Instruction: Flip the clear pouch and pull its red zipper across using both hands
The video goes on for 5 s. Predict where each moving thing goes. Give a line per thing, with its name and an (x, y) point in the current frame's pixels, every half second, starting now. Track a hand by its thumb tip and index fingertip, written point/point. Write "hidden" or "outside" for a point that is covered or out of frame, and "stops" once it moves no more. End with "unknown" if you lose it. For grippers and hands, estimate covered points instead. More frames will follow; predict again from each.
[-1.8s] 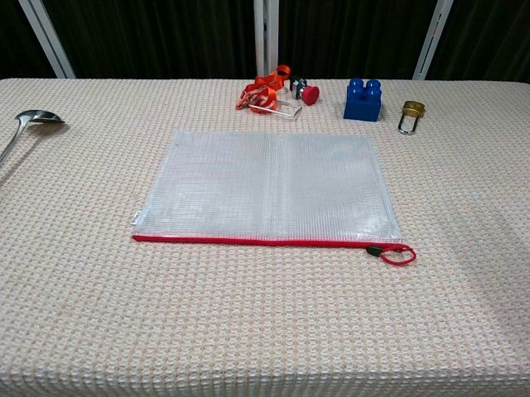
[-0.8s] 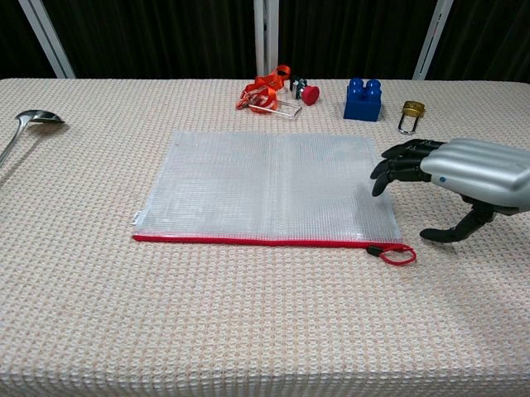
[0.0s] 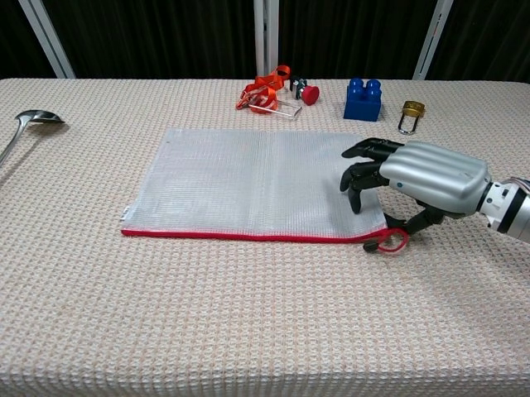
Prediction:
clear mesh pouch with red zipper: (259, 184) (319, 172) (487, 139) (400, 167) (334, 203) (325, 210) (325, 210) (311, 161) (301, 153) stops
right robot hand: (380, 218)/(357, 212) (439, 99)/(422, 101) outside (272, 108)/(257, 101) (248, 197)/(177, 170) (312, 258)/(225, 182) (356, 282)/(276, 198) (342, 203)/(276, 136) (265, 191)/(195, 144) (228, 212)/(186, 192) (203, 214)/(176, 203)

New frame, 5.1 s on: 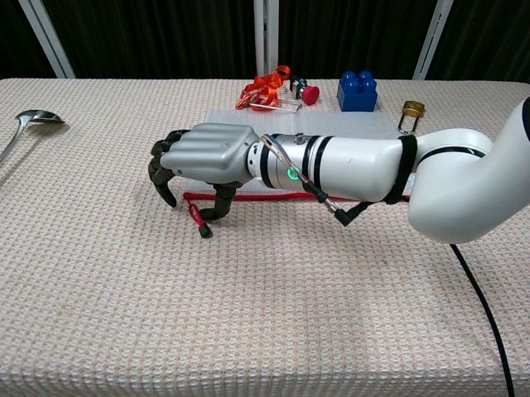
clear mesh pouch with red zipper: (301, 153) (301, 153) (296, 155) (279, 161) (268, 166) (266, 169) (265, 168) (264, 167) (255, 163) (251, 162) (243, 153)
left robot hand: outside outside outside (127, 176)/(153, 117) (137, 176)/(160, 128) (144, 171)/(159, 144) (144, 167)/(151, 153) (142, 161)/(142, 154) (129, 150)/(129, 140) (124, 132)/(123, 119) (118, 106)/(115, 92)
right robot hand: (198, 215)/(174, 205) (189, 210)/(183, 209) (169, 191)/(164, 191) (126, 144)/(120, 144) (105, 121)/(99, 119) (103, 114)/(97, 112) (101, 108)/(94, 107) (104, 108)/(97, 107) (170, 135)/(163, 132) (185, 139)/(179, 136) (165, 134)/(155, 127)

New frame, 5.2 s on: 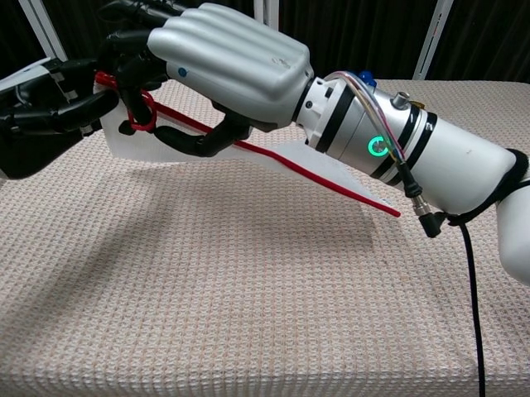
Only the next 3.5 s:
clear mesh pouch with red zipper: (240, 149) (234, 151) (225, 153) (223, 142) (208, 135) (190, 133) (192, 139) (242, 168)
left robot hand: (115, 96)/(112, 81) (103, 86)/(101, 71) (94, 84)/(91, 69) (80, 82)/(77, 69) (61, 88)/(58, 77) (53, 98)/(50, 86) (60, 110)/(58, 98) (58, 181)/(68, 122)
right robot hand: (157, 131)/(146, 123) (174, 127)/(167, 125) (185, 116)/(177, 114) (229, 121)/(221, 118) (309, 147)/(302, 145) (364, 179)/(356, 177) (385, 193)/(378, 191) (452, 192)/(386, 94)

